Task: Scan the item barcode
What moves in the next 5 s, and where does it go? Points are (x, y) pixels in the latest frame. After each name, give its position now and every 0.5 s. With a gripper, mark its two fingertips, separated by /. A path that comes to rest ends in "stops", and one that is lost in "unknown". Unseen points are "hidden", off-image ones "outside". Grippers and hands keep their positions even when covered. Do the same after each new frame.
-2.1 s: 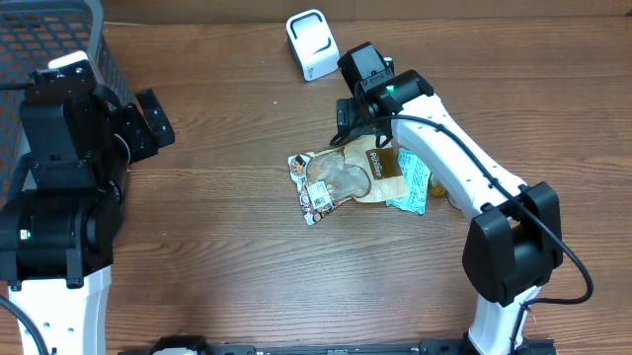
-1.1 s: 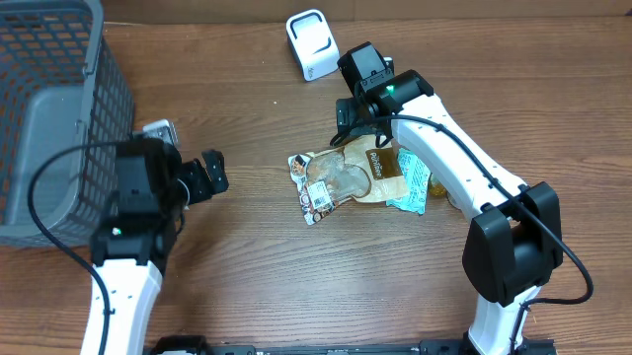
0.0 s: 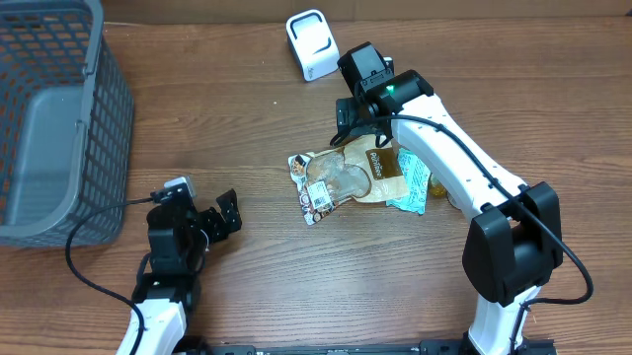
robot's left gripper: (189, 208)/(230, 195) (192, 224)/(233, 213) (192, 233)/(232, 221) (185, 227)/(227, 217) (181, 217)/(227, 212) (175, 211)/(225, 210) (171, 208)/(222, 207) stops

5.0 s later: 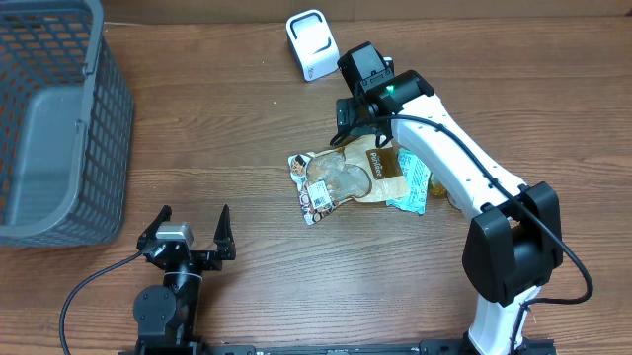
robot's right gripper: (351, 122)/(398, 119) (351, 122)/(399, 119) (351, 122)/(398, 119) (355, 106)/(406, 103) (375, 79)/(435, 81) (406, 73)/(471, 76) (468, 98)/(539, 103) (549, 181)/(612, 208) (546, 229)/(605, 256) (516, 256)/(570, 281) (529, 242)/(588, 262)

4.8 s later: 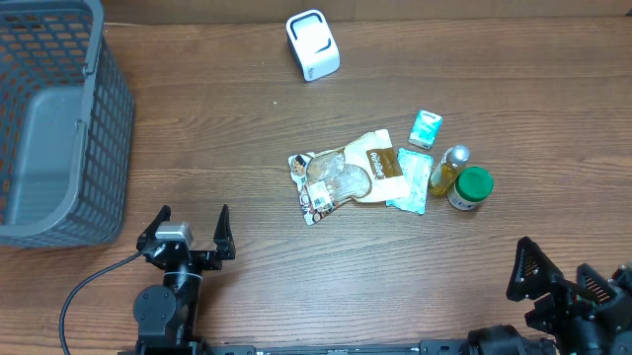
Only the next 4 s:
robot's right gripper: (526, 243)/(581, 267) (520, 239)/(578, 255) (489, 204)/(539, 216) (462, 191)/(514, 185) (440, 203)/(490, 196) stops

